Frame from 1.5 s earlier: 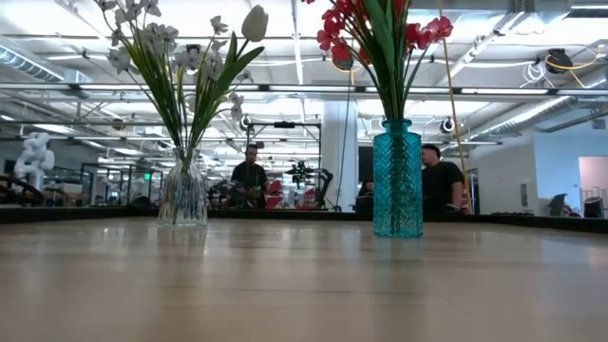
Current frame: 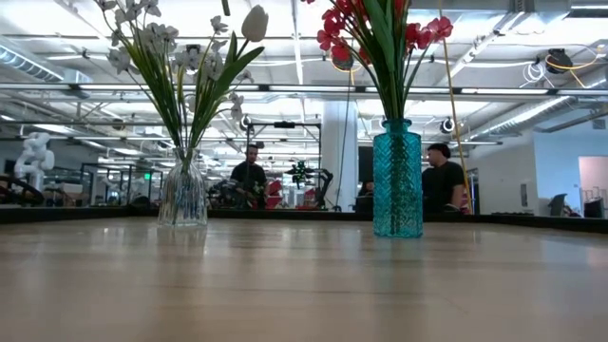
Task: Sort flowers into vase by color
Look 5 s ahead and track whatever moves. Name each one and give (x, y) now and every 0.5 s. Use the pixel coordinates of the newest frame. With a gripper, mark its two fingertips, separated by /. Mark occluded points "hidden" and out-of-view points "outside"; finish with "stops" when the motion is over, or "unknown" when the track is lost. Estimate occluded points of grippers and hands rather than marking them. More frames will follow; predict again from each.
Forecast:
white tulip with green stem: (225, 7) (221, 10) (217, 14) (237, 36) (243, 45) (246, 49) (250, 50) (232, 48) (202, 56) (191, 71) (194, 65)
robot's left gripper: outside outside outside outside outside outside outside outside (222, 8)/(223, 7) (209, 28)/(210, 28) (210, 18)/(211, 18)
robot's right gripper: outside outside outside outside (487, 28)/(487, 29) (474, 96)/(474, 96) (484, 91)/(484, 91) (489, 89)/(489, 89) stops

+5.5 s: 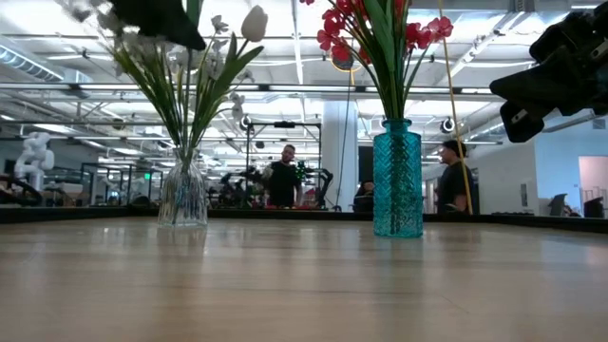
white tulip with green stem: (188, 80) (187, 92) (193, 98) (198, 94) (186, 91) (181, 91) stops
robot's left gripper: (204, 42)/(205, 41) (202, 69)/(203, 68) (205, 83)/(210, 81) (215, 40)/(221, 33) (184, 23)/(184, 16) (169, 12)/(164, 4) outside outside (114, 58)/(105, 48) (128, 55)/(128, 55) (144, 66)/(144, 66)

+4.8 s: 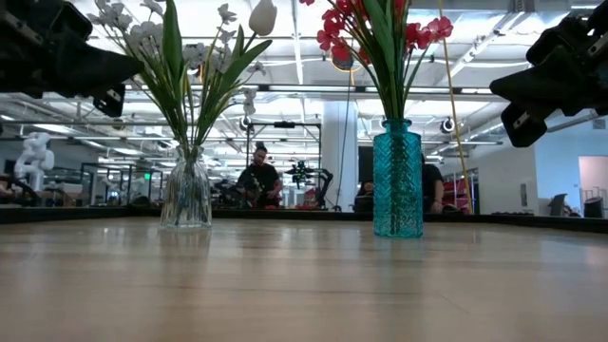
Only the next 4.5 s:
robot's left gripper: (137, 64)/(136, 64) (149, 75)/(149, 75) (153, 83)/(151, 81) stops

